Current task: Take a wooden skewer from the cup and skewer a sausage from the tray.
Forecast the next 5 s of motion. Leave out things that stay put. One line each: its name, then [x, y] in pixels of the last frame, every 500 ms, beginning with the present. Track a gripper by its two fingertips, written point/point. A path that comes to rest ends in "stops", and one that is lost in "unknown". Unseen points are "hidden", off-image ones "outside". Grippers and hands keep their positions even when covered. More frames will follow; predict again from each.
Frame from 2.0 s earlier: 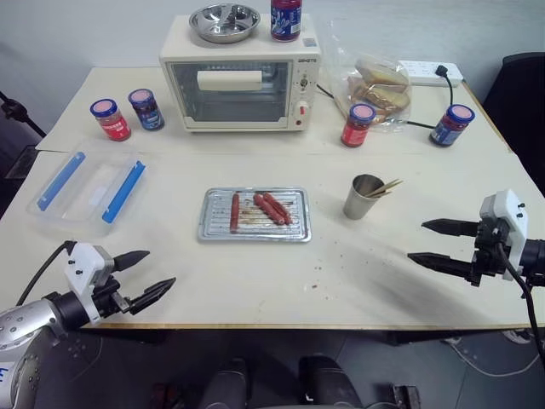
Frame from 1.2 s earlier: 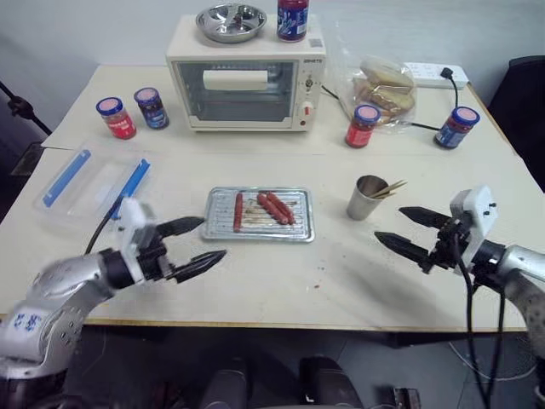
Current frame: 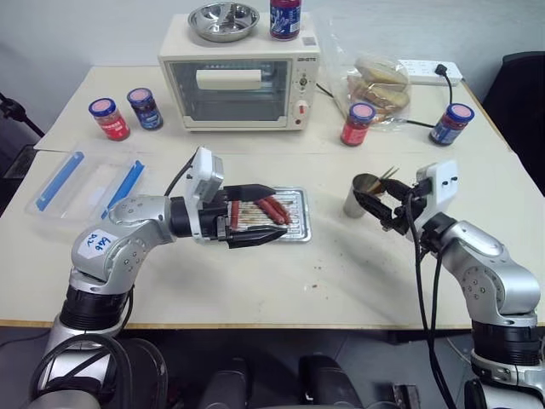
wooden skewer: [375, 193] [373, 193] [361, 198] [342, 195] [324, 191] [306, 187] [305, 187] [305, 187] [304, 186] [302, 182] [280, 182]
steel cup: [363, 196] [362, 196] [353, 200] [353, 200] [353, 200] [353, 201] [353, 200] stops
left gripper: [276, 192]/[287, 231] [278, 189]/[290, 229] [279, 188]/[291, 228] [287, 182]/[299, 221] [294, 176]/[307, 214] [303, 175]/[310, 197] [307, 181]/[311, 195] [304, 187]/[310, 194] [309, 174]/[314, 190] [311, 177]/[313, 182] [276, 180]/[278, 184]
right gripper: [353, 191]/[379, 179] [360, 188]/[373, 181] [364, 185]/[367, 181] [355, 173]/[358, 168] [346, 160]/[348, 156] [332, 158]/[335, 153] [332, 158]/[335, 153] [333, 157]/[336, 153] [331, 156]/[334, 152] [330, 153]/[333, 148] [327, 166]/[330, 161]

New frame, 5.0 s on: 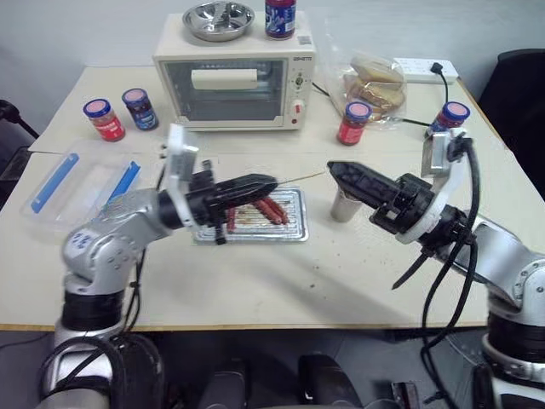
wooden skewer: [280, 182] [175, 211] [189, 209] [191, 204] [192, 201] [192, 200] [193, 199] [195, 203] [206, 216] [226, 241] [238, 252]
red sausage: [274, 208] [275, 208] [272, 208] [269, 208] [267, 208] [268, 207] [270, 207] [269, 214] [318, 243] [344, 289] [334, 288]
red sausage: [266, 210] [267, 210] [263, 210] [260, 210] [258, 209] [258, 209] [258, 209] [254, 215] [253, 216] [255, 216] [258, 216]
red sausage: [232, 213] [232, 213] [228, 213] [226, 214] [224, 215] [223, 215] [235, 215] [242, 216] [244, 216] [247, 216] [250, 215]
left gripper: [276, 180]/[278, 184] [172, 209]/[174, 213] [186, 207]/[187, 211] [185, 202]/[188, 206] [186, 199]/[188, 204] [186, 199]/[188, 204] [187, 198]/[189, 202] [190, 201]/[192, 206] [203, 212]/[204, 217] [223, 236]/[221, 241] [236, 246]/[234, 253]
right gripper: [327, 166]/[330, 161] [284, 222]/[305, 204] [269, 211]/[277, 196] [265, 214]/[275, 201] [267, 215]/[276, 205] [269, 214]/[277, 207] [270, 213]/[277, 208] [267, 218]/[275, 211] [317, 247]/[325, 235] [345, 294]/[350, 278] [335, 292]/[341, 275]

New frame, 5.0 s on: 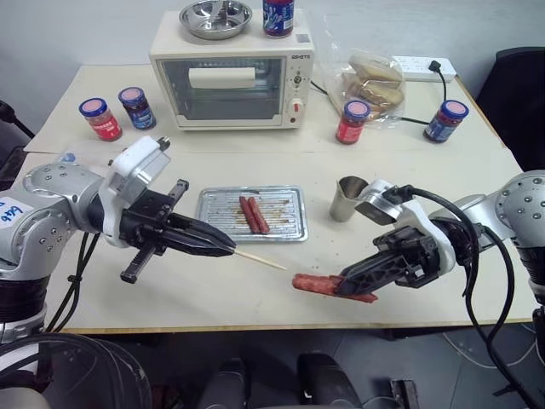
wooden skewer: [238, 252] [239, 257] [247, 260] [257, 257] [270, 258] [268, 257] [242, 248] [194, 220] [151, 211] [108, 201] [91, 198]
red sausage: [334, 288] [330, 286] [328, 285] [321, 273] [318, 270] [313, 265] [282, 247] [228, 207] [174, 197] [120, 188] [98, 184]
left gripper: [236, 246]/[234, 253] [238, 251]/[235, 258] [244, 254]/[242, 261] [255, 252]/[253, 259] [267, 253]/[265, 260] [265, 252]/[264, 258] [238, 244]/[239, 250] [187, 219]/[189, 223] [140, 204]/[143, 209] [94, 190]/[98, 195] [53, 194]/[73, 195]
right gripper: [335, 292]/[341, 275] [330, 291]/[336, 273] [328, 290]/[334, 273] [322, 277]/[329, 262] [319, 273]/[326, 258] [319, 270]/[322, 254] [321, 255]/[319, 236] [338, 238]/[338, 194] [322, 225]/[326, 180] [306, 211]/[315, 166] [300, 205]/[310, 160]

